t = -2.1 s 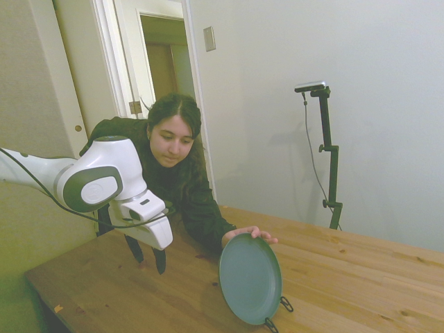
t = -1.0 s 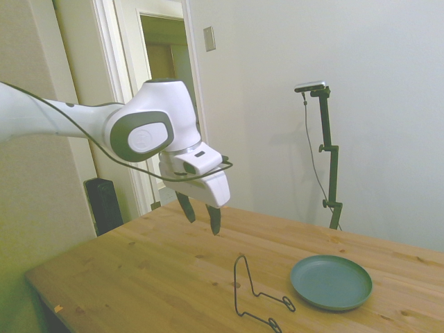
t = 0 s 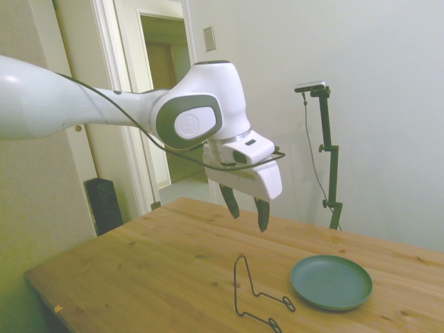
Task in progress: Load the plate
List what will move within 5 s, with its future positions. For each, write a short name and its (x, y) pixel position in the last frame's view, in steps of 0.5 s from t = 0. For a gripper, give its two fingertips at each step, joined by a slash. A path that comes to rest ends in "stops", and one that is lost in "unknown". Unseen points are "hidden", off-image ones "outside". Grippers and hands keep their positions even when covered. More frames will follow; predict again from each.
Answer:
teal plate: (331, 282) (331, 282) (331, 282) (331, 282) (331, 282) (331, 282) (331, 282) (331, 282) (331, 282) (336, 284) (334, 292)
gripper: (263, 227)/(238, 215) (305, 231)/(278, 218) (317, 252)/(290, 240) (321, 273)/(294, 262) (309, 268)/(284, 258) (307, 267)/(285, 259) (310, 272)/(288, 264) (314, 274)/(293, 266) (312, 275)/(294, 268) (307, 276)/(297, 272) (304, 273)/(302, 272)

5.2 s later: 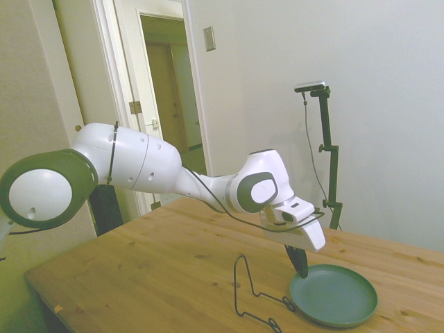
teal plate: (334, 296) (319, 282) (305, 269) (292, 266) (279, 264) (269, 264) (266, 264) (263, 265) (259, 265) (256, 266) (253, 267)
gripper: (303, 272)/(303, 272) (301, 252)/(301, 252) (276, 232)/(276, 232) (256, 228)/(256, 228) (253, 228)/(253, 228) (236, 226)/(236, 226) (235, 226)/(235, 226) (235, 230)/(235, 230) (233, 229)/(233, 229) (230, 228)/(230, 228) (228, 235)/(228, 235)

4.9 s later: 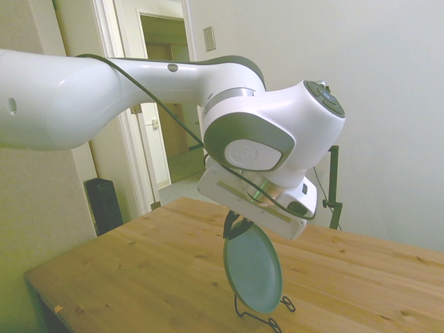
teal plate: (253, 267) (251, 271) (249, 277) (250, 279) (251, 280) (250, 275) (249, 271) (248, 272) (246, 274) (244, 277) (244, 280)
gripper: (228, 235)/(228, 235) (227, 239)/(227, 239) (225, 245)/(225, 245) (225, 247)/(225, 247) (225, 251)/(225, 251) (223, 243)/(223, 243) (222, 237)/(222, 237) (223, 237)/(223, 237) (222, 241)/(222, 241) (221, 243)/(221, 243) (221, 246)/(221, 246)

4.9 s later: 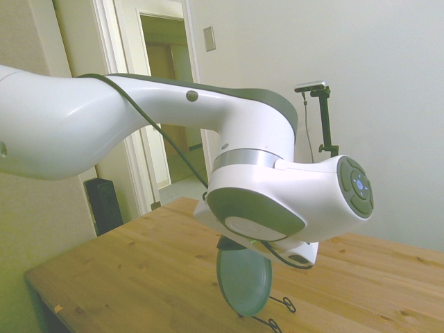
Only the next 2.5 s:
teal plate: (244, 279) (246, 282) (248, 283) (251, 284) (253, 283) (255, 281)
gripper: (221, 245)/(221, 245) (223, 249)/(223, 249) (227, 251)/(227, 251) (228, 251)/(228, 251) (230, 251)/(230, 251) (235, 254)/(222, 246)

